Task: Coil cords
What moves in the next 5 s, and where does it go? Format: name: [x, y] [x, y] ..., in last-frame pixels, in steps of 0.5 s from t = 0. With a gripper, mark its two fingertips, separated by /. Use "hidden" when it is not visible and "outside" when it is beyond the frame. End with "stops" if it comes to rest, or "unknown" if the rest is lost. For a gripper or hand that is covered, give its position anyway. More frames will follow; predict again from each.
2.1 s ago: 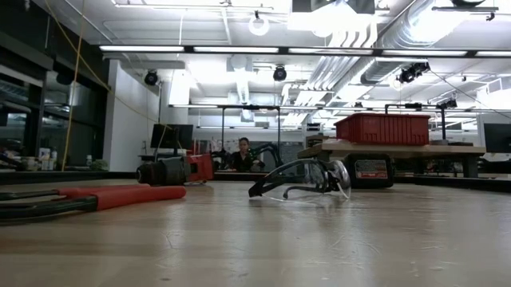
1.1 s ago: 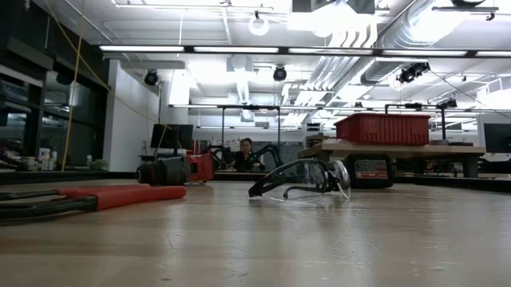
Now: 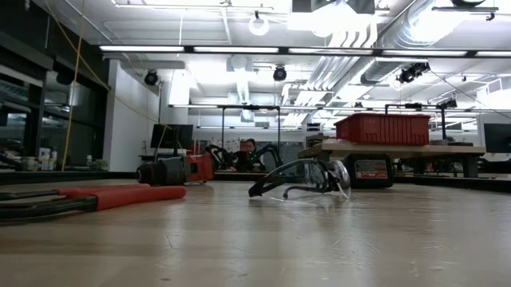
coiled gray cord: hidden hidden hidden hidden hidden [304, 26] [286, 108] [256, 151] [261, 165] [279, 177] [282, 178]
safety glasses: [303, 180] [303, 180] [303, 180] [303, 180] [303, 180] [303, 180] [303, 180] [290, 181] [277, 183] stops
left gripper: outside outside outside outside outside [116, 67]/[112, 70] [130, 120]/[126, 123] [148, 163]/[144, 166] [171, 163]/[167, 166] [191, 151]/[187, 155] [198, 141]/[195, 147]
right gripper: outside outside outside outside outside [326, 37]/[331, 41] [294, 92]/[297, 96] [265, 135]/[268, 139] [267, 145]/[274, 152] [289, 149]/[300, 162] [306, 140]/[315, 155]

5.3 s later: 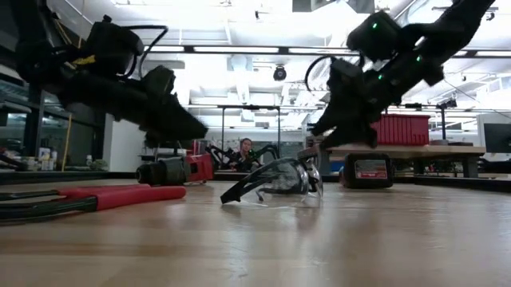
left gripper: [208, 129]/[204, 136] [164, 123]/[160, 128] [134, 138]/[130, 142] [124, 153]/[121, 156] [124, 154]/[120, 157] [123, 154]/[120, 157] [124, 153]/[121, 156] [124, 153]/[121, 156] [124, 153]/[121, 156] [123, 94]/[125, 100] [123, 71]/[126, 78]
right gripper: [311, 132]/[320, 147] [328, 92]/[338, 107] [338, 52]/[347, 67] [359, 26]/[361, 45] [387, 61]/[384, 79] [401, 57]/[393, 74] [410, 54]/[398, 73] [416, 59]/[402, 70] stops

